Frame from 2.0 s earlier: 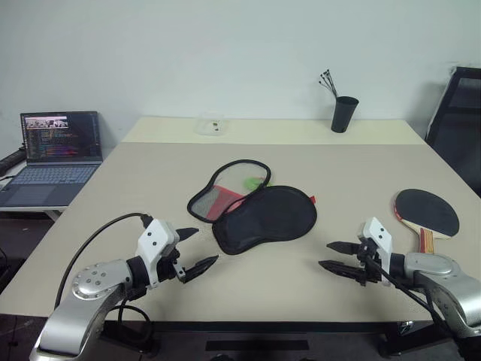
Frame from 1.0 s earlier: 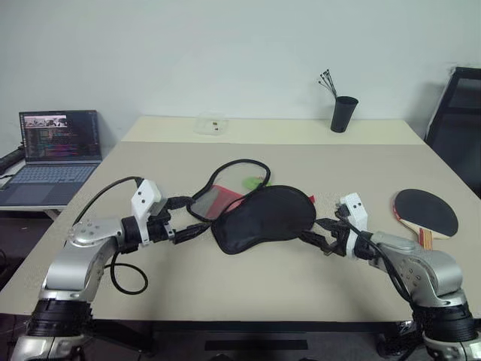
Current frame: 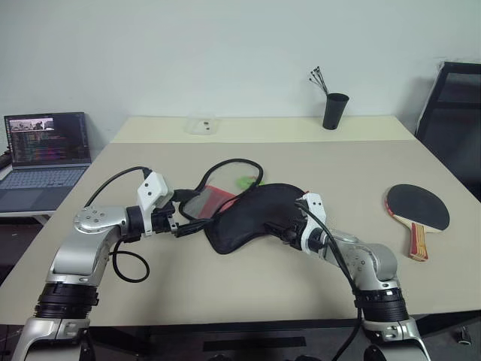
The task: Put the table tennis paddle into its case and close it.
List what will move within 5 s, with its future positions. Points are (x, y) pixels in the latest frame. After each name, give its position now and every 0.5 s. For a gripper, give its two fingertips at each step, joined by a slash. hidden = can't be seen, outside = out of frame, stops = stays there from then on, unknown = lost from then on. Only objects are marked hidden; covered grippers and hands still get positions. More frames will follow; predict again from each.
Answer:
black and red paddle case: (244, 208) (259, 207) (283, 213) (269, 206) (269, 207) (269, 208) (271, 209) (281, 206) (291, 204) (296, 204) (296, 204)
green zipper pull ring: (249, 183) (251, 183) (257, 184) stops
left gripper: (201, 193)/(214, 220) (204, 199)/(215, 226) (216, 204)/(227, 233) (219, 205)/(232, 234) (225, 202)/(237, 231) (231, 199)/(242, 228) (234, 197)/(245, 226) (234, 194)/(246, 223) stops
right gripper: (280, 223)/(265, 225) (296, 228)/(291, 229) (334, 219)/(331, 221) (316, 202)/(313, 204) (321, 209)/(311, 210) (326, 216)/(309, 217) (326, 219)/(306, 220) (329, 216)/(316, 217) (332, 213)/(327, 214) (354, 204)/(348, 209) (382, 190)/(371, 202)

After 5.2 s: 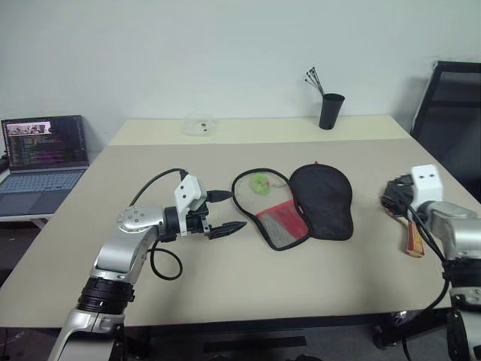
black and red paddle case: (295, 205) (293, 205) (293, 205) (290, 204) (290, 204) (289, 204) (289, 204) (291, 202) (303, 199) (316, 195) (321, 195)
table tennis paddle: (413, 211) (410, 211) (407, 208) (376, 181) (322, 177) (312, 185) (311, 189) (313, 190) (316, 191) stops
left gripper: (234, 194)/(247, 223) (239, 195)/(251, 223) (239, 195)/(251, 224) (237, 196)/(249, 225) (238, 196)/(250, 225) (238, 197)/(250, 225) (234, 196)/(247, 224) (213, 205)/(226, 225) (247, 199)/(256, 212) (297, 190)/(301, 195) (309, 185)/(311, 187)
right gripper: (393, 185)/(380, 199) (414, 222)/(395, 224) (409, 221)/(395, 223) (381, 202)/(372, 203) (327, 198)/(318, 199) (319, 204)/(311, 205) (326, 200)/(304, 199) (313, 190)/(288, 198) (320, 192)/(297, 205) (334, 198)/(313, 213) (340, 197)/(321, 211)

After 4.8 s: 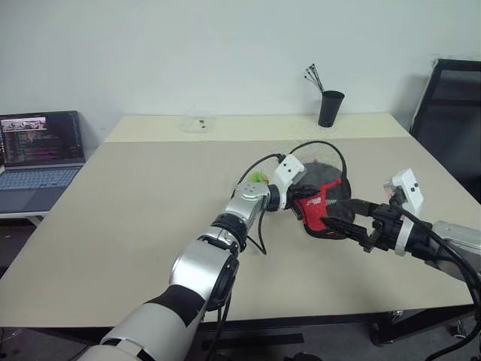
black and red paddle case: (322, 195) (321, 194) (319, 194) (319, 195) (319, 195) (319, 196) (318, 196) (318, 196) (313, 196) (297, 197) (275, 206)
table tennis paddle: (319, 191) (319, 191) (318, 191) (318, 191) (317, 191) (317, 190) (316, 190) (316, 190) (311, 191) (296, 192) (274, 199)
green zipper pull ring: (259, 180) (259, 182) (259, 184) (258, 184) (257, 184) (256, 183) (255, 183) (255, 183) (251, 184) (244, 184) (234, 185)
left gripper: (319, 189)/(321, 191) (293, 179)/(295, 181) (268, 169)/(270, 171) (263, 172)/(264, 174) (260, 171)/(262, 174) (258, 171)/(259, 173) (256, 173)/(258, 175) (256, 174)/(257, 176) (252, 177)/(253, 180) (239, 194)/(240, 196) (224, 220)/(224, 222)
right gripper: (339, 202)/(319, 219) (341, 190)/(324, 199) (343, 177)/(329, 180) (342, 186)/(327, 191) (341, 191)/(328, 198) (340, 196)/(328, 205) (341, 198)/(327, 204) (342, 201)/(327, 204) (332, 202)/(321, 204) (310, 205)/(306, 207) (289, 213)/(285, 215)

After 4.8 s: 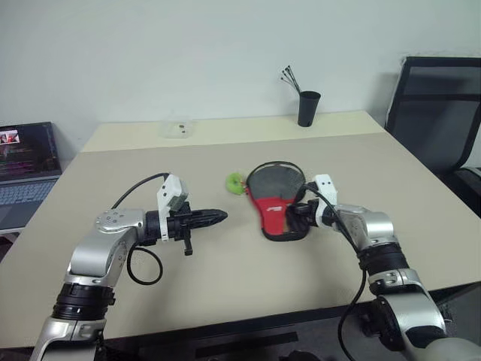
black and red paddle case: (279, 199) (270, 215) (262, 231) (260, 243) (260, 249) (261, 253) stops
table tennis paddle: (277, 193) (269, 207) (261, 221) (259, 231) (259, 237) (260, 241) stops
green zipper pull ring: (236, 183) (230, 187) (224, 190) (225, 196) (225, 200) (225, 202) (228, 202) stops
left gripper: (227, 214)/(228, 216) (219, 229)/(220, 231) (211, 244)/(211, 246) (209, 249)/(210, 251) (211, 251)/(212, 254) (211, 247)/(212, 250) (209, 225)/(210, 227) (208, 202)/(212, 207) (212, 191)/(229, 204) (223, 195)/(236, 206) (227, 199)/(233, 204)
right gripper: (292, 207)/(288, 209) (285, 222)/(281, 223) (279, 236)/(274, 238) (278, 247)/(273, 249) (282, 255)/(275, 258) (280, 255)/(268, 260) (269, 243)/(253, 250) (260, 233)/(241, 243) (258, 232)/(239, 242) (258, 232)/(238, 241) (256, 230)/(239, 238)

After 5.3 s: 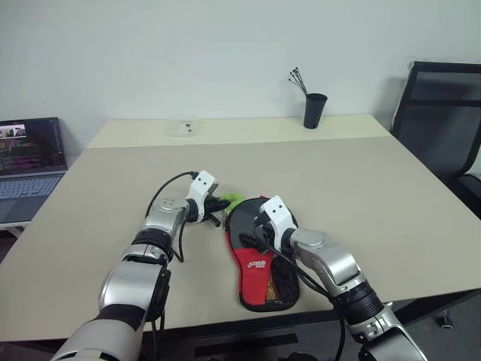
green zipper pull ring: (231, 202) (237, 187) (258, 184) hidden hidden (299, 198) stops
left gripper: (228, 201)/(231, 203) (237, 185)/(239, 187) (262, 182)/(264, 184) (284, 185)/(286, 187) (295, 190)/(299, 193) (288, 176)/(298, 182) (270, 196)/(278, 199) (268, 229)/(270, 232) (270, 233)/(271, 235) (271, 237)/(273, 239) (275, 239)/(277, 242)
right gripper: (254, 229)/(239, 235) (258, 229)/(243, 237) (259, 231)/(246, 239) (260, 232)/(246, 241) (260, 233)/(246, 241) (259, 233)/(245, 242) (290, 206)/(271, 214) (314, 177)/(292, 182) (305, 185)/(291, 189) (296, 194)/(290, 196) (299, 196)/(295, 197)

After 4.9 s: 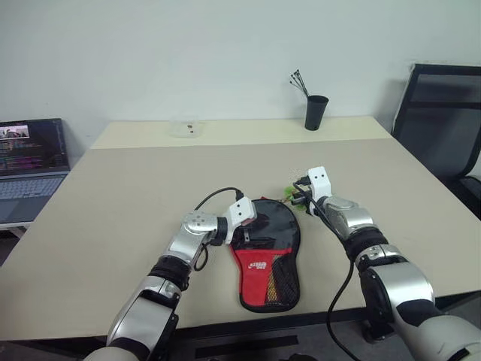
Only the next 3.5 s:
black and red paddle case: (265, 254) (269, 255) (274, 255) (276, 256) (280, 258) (280, 258) (279, 258) (276, 258)
table tennis paddle: (265, 242) (269, 243) (274, 243) (276, 244) (280, 246) (280, 246) (279, 246) (276, 246)
green zipper pull ring: (297, 198) (308, 199) (324, 218) (332, 264) (340, 312) (330, 337) (320, 338) (309, 331)
left gripper: (274, 239)/(276, 241) (278, 241)/(280, 243) (283, 241)/(284, 243) (288, 242)/(289, 245) (293, 244)/(294, 246) (293, 244)/(294, 246) (290, 244)/(291, 247) (280, 246)/(281, 248)
right gripper: (297, 196)/(293, 198) (307, 195)/(304, 196) (325, 214)/(322, 217) (329, 258)/(326, 261) (334, 305)/(331, 308) (321, 330)/(318, 334) (318, 300)/(313, 306) (326, 218)/(315, 230)

